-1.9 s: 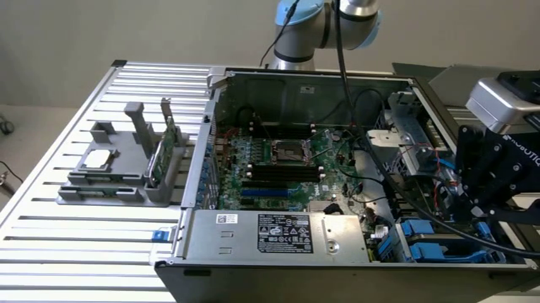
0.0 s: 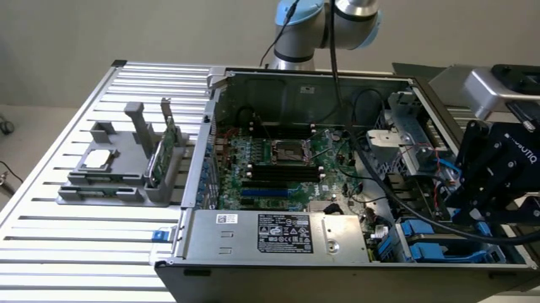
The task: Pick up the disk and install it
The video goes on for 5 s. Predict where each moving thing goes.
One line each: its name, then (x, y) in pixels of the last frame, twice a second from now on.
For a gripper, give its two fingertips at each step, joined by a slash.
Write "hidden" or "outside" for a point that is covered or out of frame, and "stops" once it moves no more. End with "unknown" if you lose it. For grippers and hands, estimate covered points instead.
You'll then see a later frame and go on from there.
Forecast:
gripper: (452, 209)/(459, 224) (452, 209)/(458, 223) (452, 208)/(456, 222) (452, 208)/(455, 221) (452, 207)/(454, 220) (453, 206)/(452, 219) (453, 206)/(451, 218) (453, 205)/(450, 217) (454, 205)/(449, 215) stops

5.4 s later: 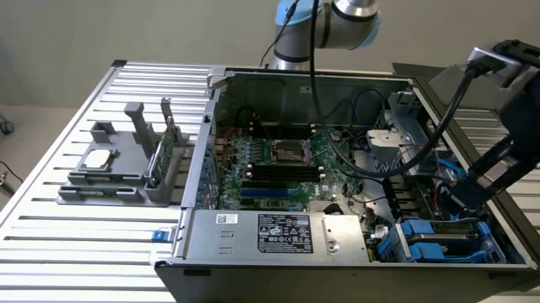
gripper: (456, 204)/(448, 211) (459, 201)/(450, 208) (463, 196)/(453, 203) (468, 192)/(457, 198) (473, 187)/(461, 192) (478, 183)/(465, 187) (479, 183)/(465, 186) (481, 183)/(467, 185) (486, 183)/(471, 185) (492, 183)/(477, 185) (496, 183)/(481, 184)

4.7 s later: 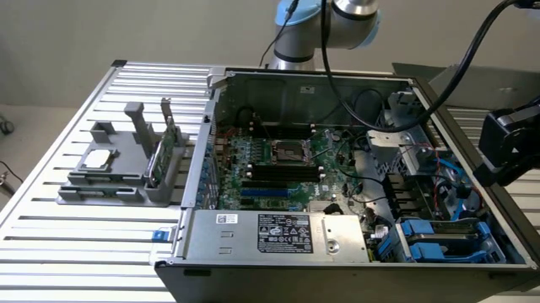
gripper: (494, 183)/(479, 185) (496, 183)/(481, 184) (496, 184)/(480, 184) (495, 185)/(479, 184) (494, 187)/(477, 185) (494, 188)/(476, 185) (493, 190)/(475, 185) (492, 191)/(475, 186) stops

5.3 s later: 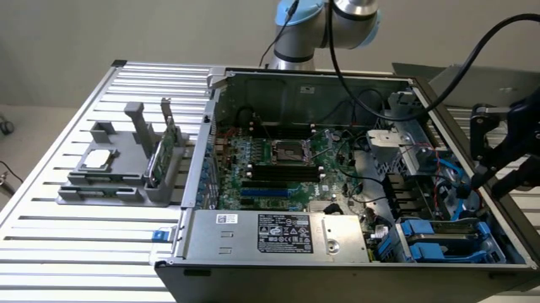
gripper: (490, 196)/(473, 188) (488, 199)/(471, 190) (486, 202)/(469, 193) (487, 204)/(471, 195) (492, 211)/(475, 201) (496, 219)/(478, 209) (494, 224)/(477, 214) (493, 226)/(476, 215) (492, 226)/(476, 215) stops

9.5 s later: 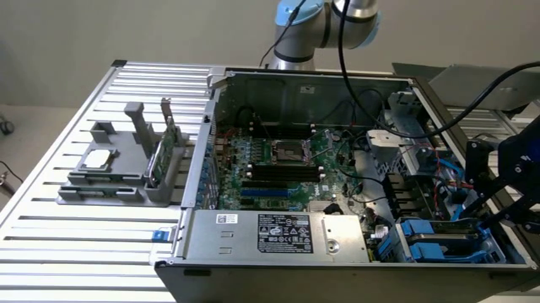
gripper: (482, 224)/(468, 213) (480, 225)/(467, 213) (478, 223)/(465, 211) (477, 223)/(464, 211) (477, 223)/(464, 211) (475, 222)/(462, 210) (473, 220)/(461, 209) (472, 219)/(460, 207) stops

